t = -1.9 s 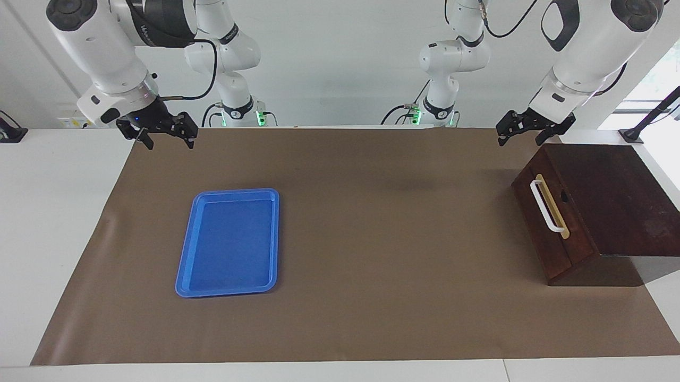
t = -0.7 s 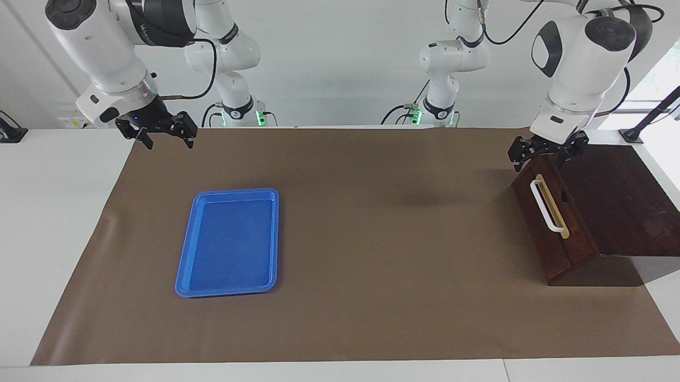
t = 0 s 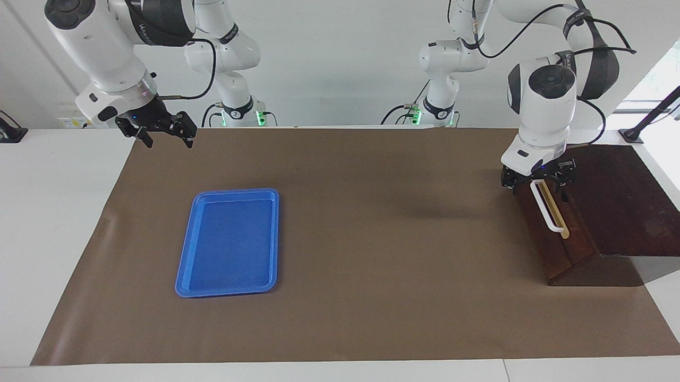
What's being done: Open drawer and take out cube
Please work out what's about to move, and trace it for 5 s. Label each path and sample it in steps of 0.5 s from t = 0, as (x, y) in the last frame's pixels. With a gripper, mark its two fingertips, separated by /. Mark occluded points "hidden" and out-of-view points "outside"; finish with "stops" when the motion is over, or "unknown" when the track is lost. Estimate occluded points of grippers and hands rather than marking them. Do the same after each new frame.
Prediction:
yellow cube: hidden hidden hidden (552, 199) (544, 199) (534, 199) stops
wooden drawer with white handle: (586, 210) (586, 210) (586, 210) (565, 210) (546, 210) (535, 210) stops
robot's left gripper: (515, 204)/(552, 203) (520, 209)/(557, 209) (513, 211)/(548, 211) (496, 215)/(530, 213) (464, 215)/(497, 212) (458, 214)/(491, 211) (458, 209)/(491, 204) (505, 202)/(532, 187) (551, 202)/(552, 176) (560, 206)/(546, 180) (552, 212)/(534, 188)
robot's right gripper: (156, 141)/(190, 149) (175, 138)/(197, 157) (200, 140)/(207, 166) (211, 144)/(213, 173) (213, 148)/(214, 176) (217, 148)/(218, 176) (215, 149)/(216, 178) (223, 151)/(221, 181) (236, 166)/(234, 196) (259, 171)/(257, 201) (286, 173)/(287, 202)

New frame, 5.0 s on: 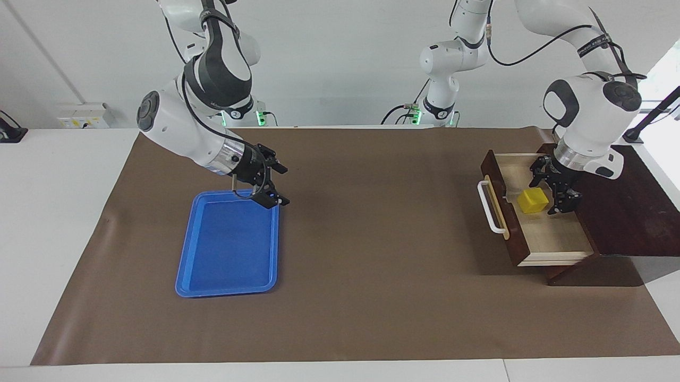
yellow cube: (532, 199) (533, 199) (537, 197) (512, 188) (446, 190) (400, 190) (378, 186) (373, 186) stops
robot's left gripper: (553, 212)/(535, 187) (546, 215)/(529, 193) (548, 209)/(537, 194) (523, 200)/(512, 183) (459, 201)/(448, 186) (411, 202)/(402, 187) (391, 198)/(382, 184) (383, 197)/(375, 184) stops
robot's right gripper: (283, 173)/(285, 202) (301, 177)/(305, 206) (301, 178)/(304, 207) (295, 179)/(298, 208) (298, 179)/(301, 208) (309, 177)/(314, 205) (331, 183)/(340, 210) (342, 183)/(354, 208) (352, 177)/(365, 201) (359, 174)/(372, 199) (361, 175)/(374, 199)

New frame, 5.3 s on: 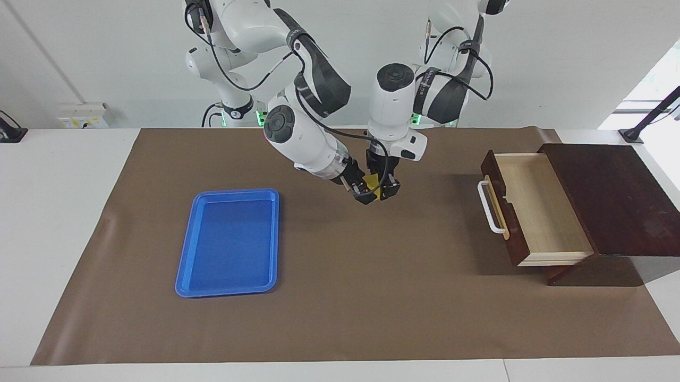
yellow cube: (372, 187) (372, 188) (370, 189) (338, 203) (270, 225) (228, 229) stops
wooden drawer with white handle: (533, 210) (533, 210) (533, 210) (533, 210) (533, 210) (533, 210) (551, 210) (577, 210) (586, 210) stops
robot's left gripper: (383, 199)/(375, 185) (384, 199)/(375, 185) (389, 201)/(376, 181) (437, 210)/(422, 185) (486, 220)/(474, 192) (501, 221)/(494, 194) (523, 221)/(515, 193) (563, 220)/(553, 194) (563, 217)/(554, 191) (536, 181)/(543, 157) (508, 154)/(535, 142)
robot's right gripper: (362, 177)/(374, 198) (366, 181)/(374, 195) (364, 183)/(371, 197) (342, 197)/(347, 213) (255, 221)/(252, 240) (226, 221)/(223, 238) (226, 221)/(224, 237) (228, 219)/(227, 236) (226, 211)/(223, 238) (208, 178)/(213, 204) (175, 152)/(197, 170)

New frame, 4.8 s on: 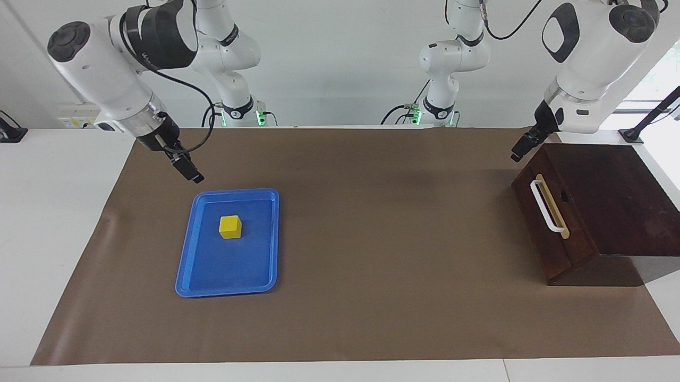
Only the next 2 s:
robot's left gripper: (516, 158)/(538, 141) (506, 151)/(537, 144) stops
robot's right gripper: (186, 158)/(200, 180) (158, 154)/(191, 162) (156, 157)/(193, 160) (161, 156)/(198, 154) (162, 156)/(200, 154)

